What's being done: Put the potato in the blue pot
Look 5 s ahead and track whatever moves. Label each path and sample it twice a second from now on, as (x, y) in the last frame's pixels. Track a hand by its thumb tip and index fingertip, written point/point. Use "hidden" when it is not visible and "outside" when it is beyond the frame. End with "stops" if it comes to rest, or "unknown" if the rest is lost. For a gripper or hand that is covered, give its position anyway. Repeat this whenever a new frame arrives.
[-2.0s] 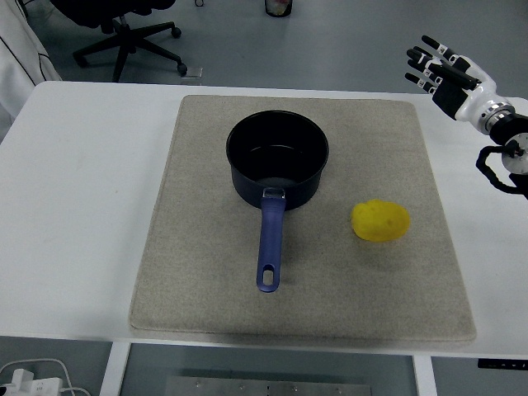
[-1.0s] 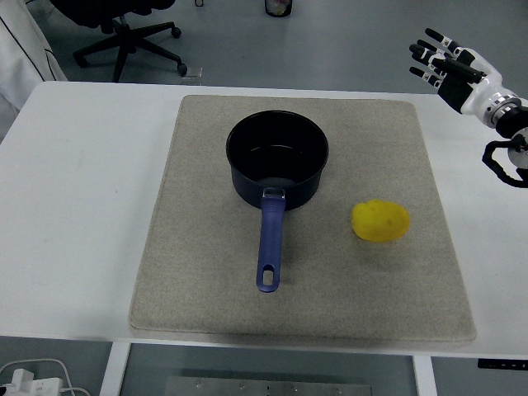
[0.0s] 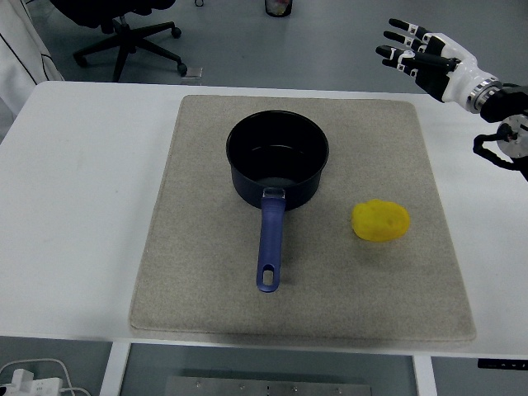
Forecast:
black and white robot hand: (376, 49)/(389, 21) (350, 79)/(355, 39) (368, 115)/(363, 67) (383, 147)/(367, 98) (398, 180)/(372, 130) (404, 210)/(373, 159) (397, 232)/(367, 179) (385, 240)/(356, 186) (380, 243)/(352, 190) (381, 246)/(356, 205) (384, 240)/(360, 201)

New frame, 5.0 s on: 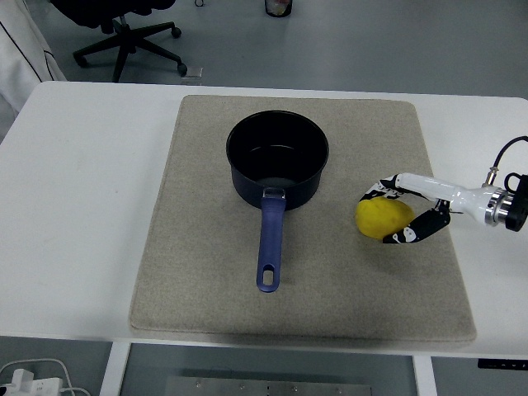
yellow potato: (384, 218) (387, 181) (364, 133) (313, 125) (281, 133) (273, 143) (273, 143) (279, 156) (283, 160) stops
black and white robot hand: (384, 240)/(360, 201) (384, 205)/(361, 163) (361, 157)/(339, 113) (311, 148)/(288, 106) (281, 155)/(260, 113) (273, 165)/(255, 119) (274, 164)/(255, 118) (276, 157)/(252, 111) (301, 116)/(290, 66) (334, 92)/(339, 47) (364, 86)/(374, 56)

